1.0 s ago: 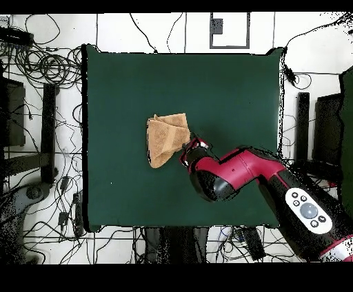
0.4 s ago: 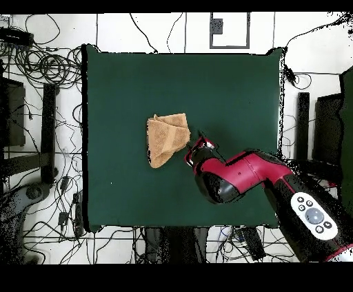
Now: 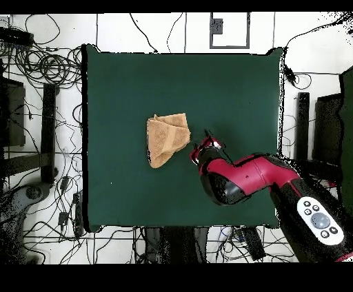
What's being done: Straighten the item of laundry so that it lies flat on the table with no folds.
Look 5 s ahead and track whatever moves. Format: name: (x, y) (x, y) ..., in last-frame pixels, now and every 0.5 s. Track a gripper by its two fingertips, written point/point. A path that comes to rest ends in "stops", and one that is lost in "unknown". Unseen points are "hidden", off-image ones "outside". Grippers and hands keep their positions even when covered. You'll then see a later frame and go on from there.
robot gripper: (193, 142)/(205, 130) (195, 141)/(207, 130) (193, 142)/(206, 131) (190, 144)/(203, 134) (188, 144)/(202, 135) (192, 142)/(207, 135) (195, 136)/(209, 128) (194, 129)/(208, 120) (189, 129)/(202, 119) (181, 131)/(194, 122) (183, 135)/(196, 126)

